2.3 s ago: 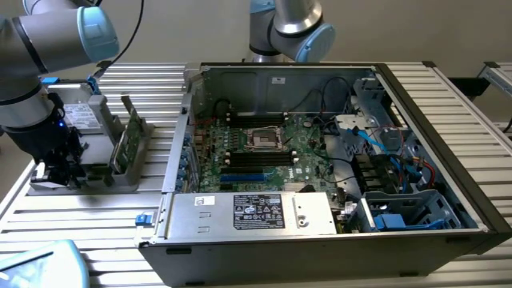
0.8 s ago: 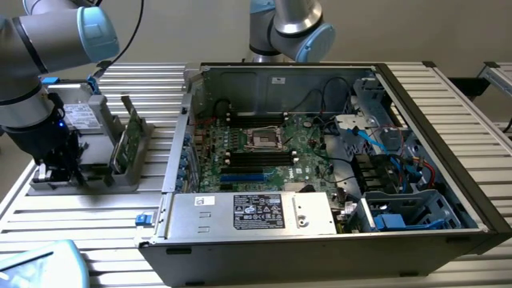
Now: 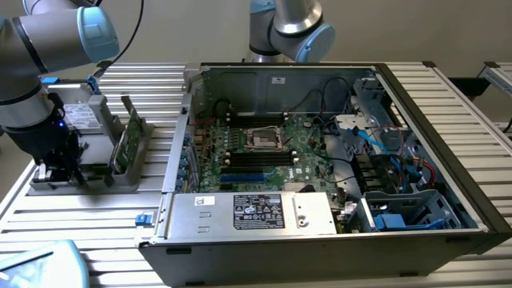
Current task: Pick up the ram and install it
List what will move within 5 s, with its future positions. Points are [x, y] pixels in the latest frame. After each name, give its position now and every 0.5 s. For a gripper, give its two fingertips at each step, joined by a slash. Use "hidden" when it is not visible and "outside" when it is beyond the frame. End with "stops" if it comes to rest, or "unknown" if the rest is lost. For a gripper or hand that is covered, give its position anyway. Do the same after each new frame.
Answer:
green RAM stick: [71, 179] [71, 179] [72, 178] [72, 175] [72, 172] [69, 169] [66, 165] [62, 161] [62, 157] [62, 153] [63, 149]
gripper: [76, 181]/[76, 183] [76, 181]/[76, 183] [77, 179]/[77, 181] [78, 176]/[77, 178] [77, 172]/[76, 174] [76, 168]/[75, 170] [73, 164]/[72, 166] [71, 160]/[70, 161] [71, 156]/[71, 157] [73, 152]/[72, 154] [74, 148]/[73, 150]

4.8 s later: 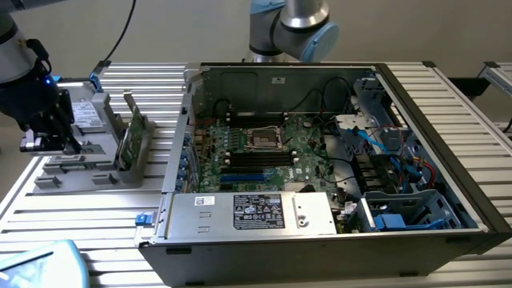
green RAM stick: [62, 150] [63, 146] [64, 142] [65, 139] [68, 138] [72, 137] [76, 130] [81, 122] [84, 114] [90, 104] [98, 98]
gripper: [73, 150]/[73, 151] [74, 145]/[74, 147] [75, 141]/[75, 143] [75, 139]/[75, 140] [79, 140]/[78, 142] [86, 139]/[85, 141] [90, 131]/[89, 133] [95, 121]/[95, 123] [100, 112]/[100, 114] [106, 104]/[106, 106] [114, 98]/[114, 100]

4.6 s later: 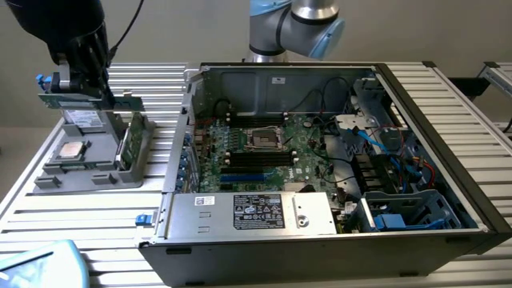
green RAM stick: [91, 102] [100, 97] [109, 93] [118, 92] [132, 91] [145, 90] [161, 88] [178, 87] [194, 85] [212, 86] [229, 90]
gripper: [108, 103]/[107, 105] [116, 97]/[116, 99] [126, 93]/[125, 95] [136, 92]/[136, 94] [149, 91]/[148, 93] [163, 90]/[163, 92] [178, 90]/[178, 92] [194, 88]/[194, 91] [210, 86]/[210, 88] [227, 86]/[227, 88] [244, 89]/[244, 91]

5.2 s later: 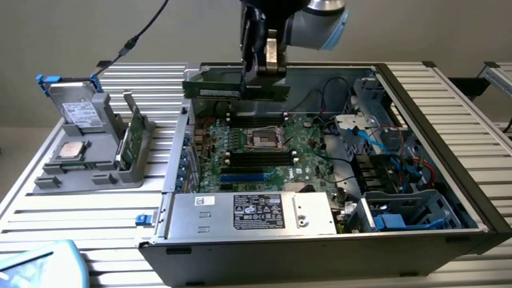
green RAM stick: [236, 91] [248, 97] [259, 101] [267, 101] [273, 99] [277, 95] stops
gripper: [250, 91]/[250, 93] [262, 98]/[263, 100] [270, 101]/[270, 103] [278, 101]/[278, 103] [286, 99]/[287, 101] [287, 95]/[287, 97] stops

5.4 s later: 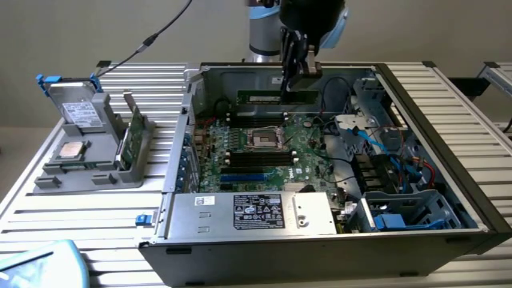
green RAM stick: [278, 98] [276, 101] [274, 103] [271, 104] [268, 105] [266, 106] [266, 106] [266, 107] [266, 108] [265, 112] [265, 116]
gripper: [286, 97]/[287, 98] [285, 100]/[285, 101] [283, 102]/[283, 104] [280, 104]/[280, 105] [275, 105]/[275, 106] [274, 105]/[274, 106] [274, 105]/[274, 106] [274, 105]/[274, 106] [274, 108]/[274, 109] [273, 112]/[273, 113] [273, 116]/[273, 117]

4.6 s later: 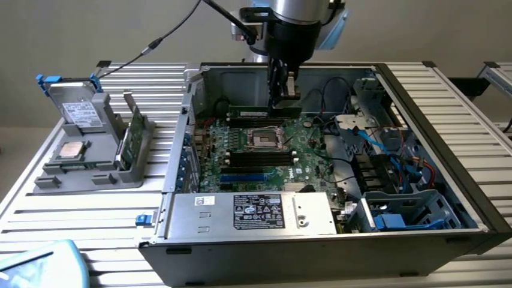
green RAM stick: [265, 113] [265, 116] [265, 121] [265, 126] [265, 129] [264, 133] [264, 136] [263, 140] [263, 143] [262, 146] [262, 149]
gripper: [273, 113]/[273, 114] [273, 117]/[273, 118] [273, 122]/[273, 123] [272, 126]/[273, 127] [272, 130]/[272, 131] [272, 133]/[272, 134] [271, 136]/[272, 138] [271, 139]/[271, 141] [271, 142]/[271, 144] [270, 145]/[271, 147] [270, 148]/[270, 150]

